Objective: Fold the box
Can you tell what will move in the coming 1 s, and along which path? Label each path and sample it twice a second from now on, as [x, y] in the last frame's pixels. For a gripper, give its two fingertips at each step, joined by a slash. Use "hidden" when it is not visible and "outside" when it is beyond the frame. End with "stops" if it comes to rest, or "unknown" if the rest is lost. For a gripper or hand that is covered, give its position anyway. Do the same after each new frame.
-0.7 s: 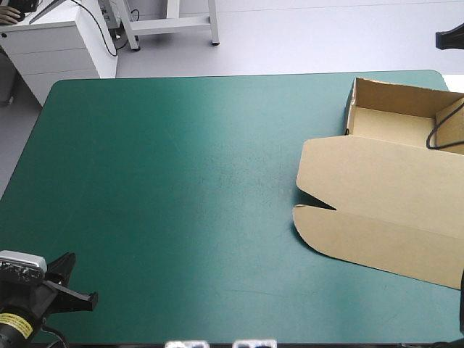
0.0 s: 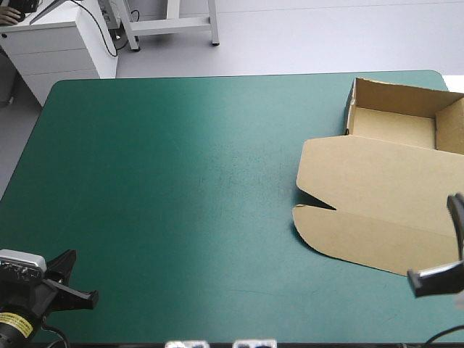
left gripper: [72, 252]/[96, 299] [72, 252]/[96, 299] [85, 250]/[109, 297]
right gripper: [412, 283]/[454, 196] [373, 316]/[402, 251] [360, 323]/[384, 264]

